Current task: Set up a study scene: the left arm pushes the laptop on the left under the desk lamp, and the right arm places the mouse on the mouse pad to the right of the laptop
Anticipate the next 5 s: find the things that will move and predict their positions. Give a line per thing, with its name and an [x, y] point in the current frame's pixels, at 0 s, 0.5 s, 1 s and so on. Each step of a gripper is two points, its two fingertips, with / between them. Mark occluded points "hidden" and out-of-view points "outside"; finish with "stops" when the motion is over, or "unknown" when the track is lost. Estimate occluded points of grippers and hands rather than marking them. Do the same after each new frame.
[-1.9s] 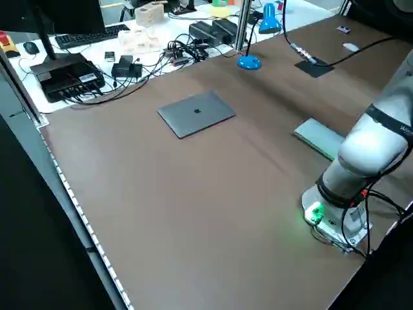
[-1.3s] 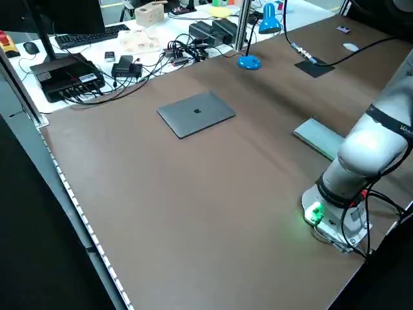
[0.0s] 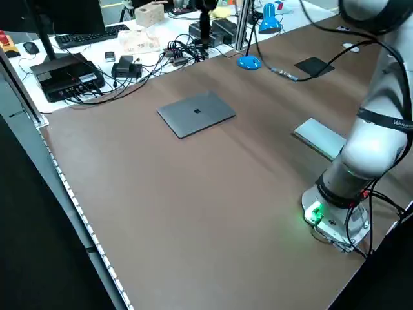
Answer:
gray laptop: [197, 114] [197, 114] [197, 114] [197, 114] [199, 112] [202, 111] [207, 109] [220, 105] [232, 101] [242, 97] [252, 94]
left gripper: [205, 47]/[206, 50] [176, 88]/[178, 90] [171, 109]/[173, 111] [167, 127]/[169, 129] [171, 127]/[173, 129] [174, 127]/[176, 129] [181, 126]/[183, 128] [195, 121]/[197, 123] [209, 116]/[211, 118] [221, 112]/[222, 114] [232, 109]/[234, 111]
right gripper: outside outside outside [349, 36]/[364, 31] [347, 41]/[362, 36] [346, 46]/[359, 41] [345, 49]/[357, 45] [346, 49]/[356, 45] [346, 48]/[355, 44] [345, 46]/[354, 42] [344, 43]/[352, 39]

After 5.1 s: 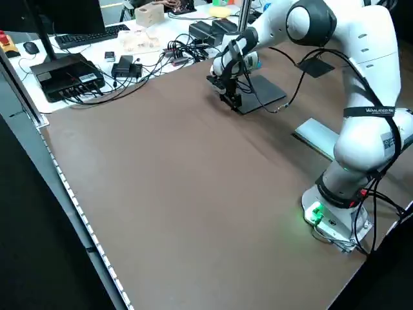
gray laptop: [254, 94] [261, 91] [268, 89] [274, 87] [279, 85] stops
white computer mouse: hidden hidden [333, 45] [324, 56] [318, 64] [317, 66] stops
left gripper: [234, 108]/[236, 110] [242, 106]/[244, 108] [251, 103]/[253, 105] [259, 100]/[261, 102] [264, 99]/[266, 101] [265, 98]/[267, 100] [260, 92]/[263, 96] [249, 80]/[254, 88] [234, 69]/[243, 76] [212, 58]/[229, 58] [204, 40]/[225, 37]
right gripper: [344, 43]/[352, 39] [336, 45]/[345, 41] [328, 47]/[337, 43] [319, 58]/[328, 54] [313, 65]/[322, 61] [312, 67]/[323, 63] [314, 61]/[327, 56] [320, 47]/[334, 42] [323, 38]/[338, 34] outside outside

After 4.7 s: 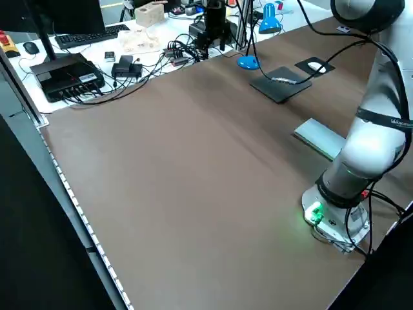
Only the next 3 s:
left gripper: [202, 53]/[223, 50] [205, 29]/[227, 25] [208, 9]/[230, 4] outside outside outside outside

